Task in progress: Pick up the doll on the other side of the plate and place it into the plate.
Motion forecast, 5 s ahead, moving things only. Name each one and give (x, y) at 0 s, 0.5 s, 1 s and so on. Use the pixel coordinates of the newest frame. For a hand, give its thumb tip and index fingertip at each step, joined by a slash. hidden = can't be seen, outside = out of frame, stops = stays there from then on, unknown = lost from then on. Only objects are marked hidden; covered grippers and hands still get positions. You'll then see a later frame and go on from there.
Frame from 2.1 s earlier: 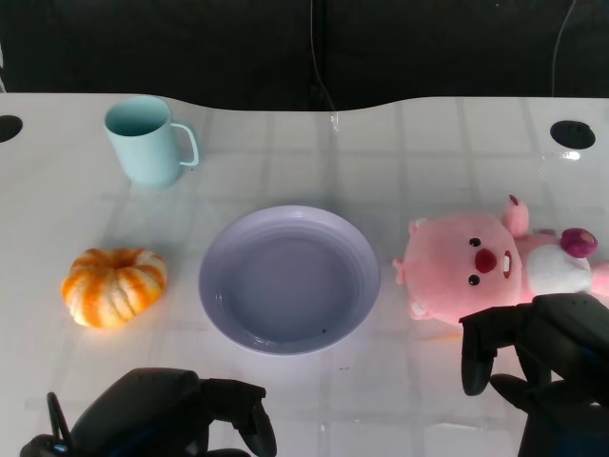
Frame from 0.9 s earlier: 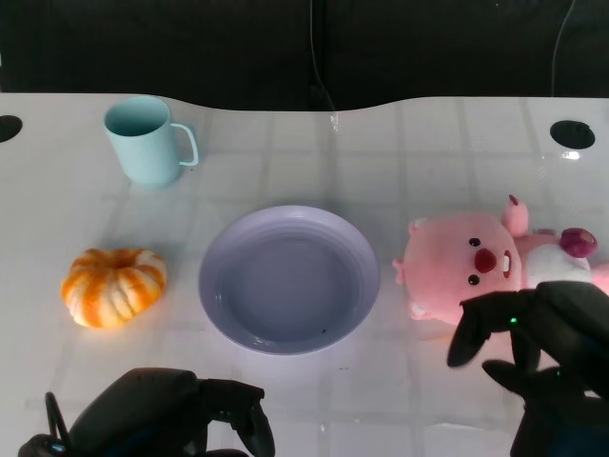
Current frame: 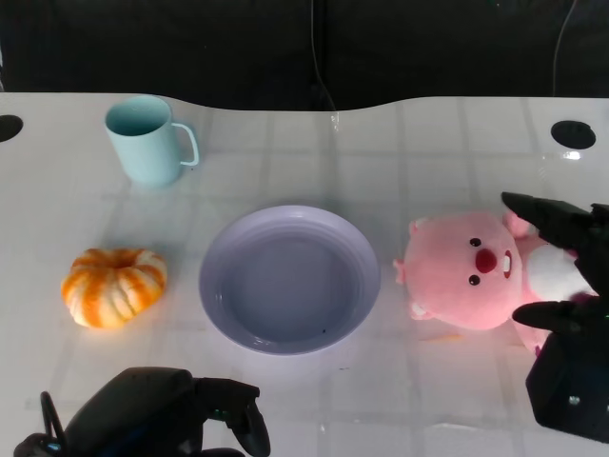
pink plush doll: (502, 269) (502, 269) (505, 254) (505, 242) (499, 235) (494, 227) (488, 238) (485, 243) (485, 243) (485, 243) (487, 236)
left robot hand: (242, 454)/(264, 454) (241, 453)/(263, 452) (243, 454)/(265, 454) (245, 455)/(268, 454) (248, 455)/(271, 455) (250, 455)/(273, 455) stops
right robot hand: (513, 315)/(502, 196) (529, 312)/(516, 214) (521, 285)/(516, 224) (516, 259)/(516, 216) (508, 235)/(509, 206) (491, 206)/(493, 192) (422, 164)/(423, 154) (424, 176)/(418, 149) (472, 225)/(456, 166) (520, 274)/(495, 182) (524, 270)/(512, 194)

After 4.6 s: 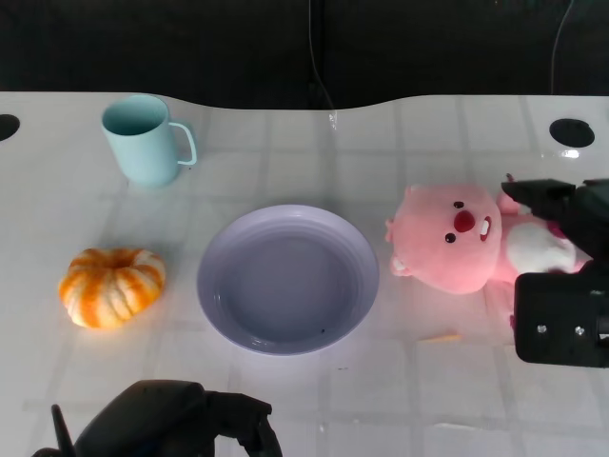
pink plush doll: (485, 243) (488, 235) (489, 228) (482, 224) (478, 222) (453, 214) (435, 202) (396, 181) (315, 186) (272, 226) (277, 255)
right robot hand: (529, 284)/(502, 186) (523, 266)/(515, 196) (516, 251)/(522, 204) (504, 245)/(510, 203) (498, 239)/(502, 202) (480, 219)/(480, 183) (466, 198)/(463, 165) (432, 173)/(421, 143) (359, 176)/(335, 139) (325, 223)/(293, 170) (349, 267)/(309, 195)

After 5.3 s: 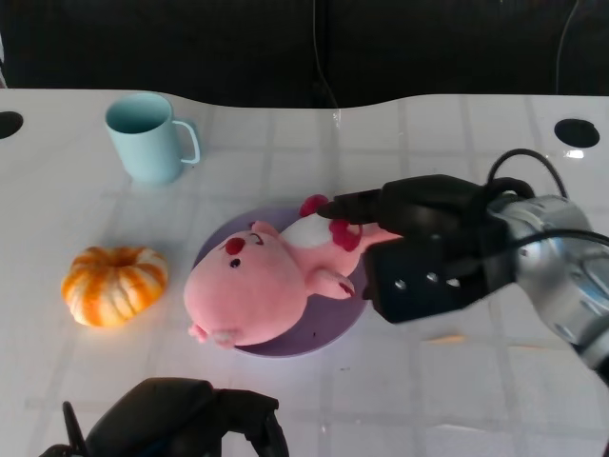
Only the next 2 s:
right robot hand: (364, 294)/(318, 209) (415, 313)/(364, 201) (452, 341)/(420, 338) (469, 361)/(449, 366) (479, 373)/(466, 383)

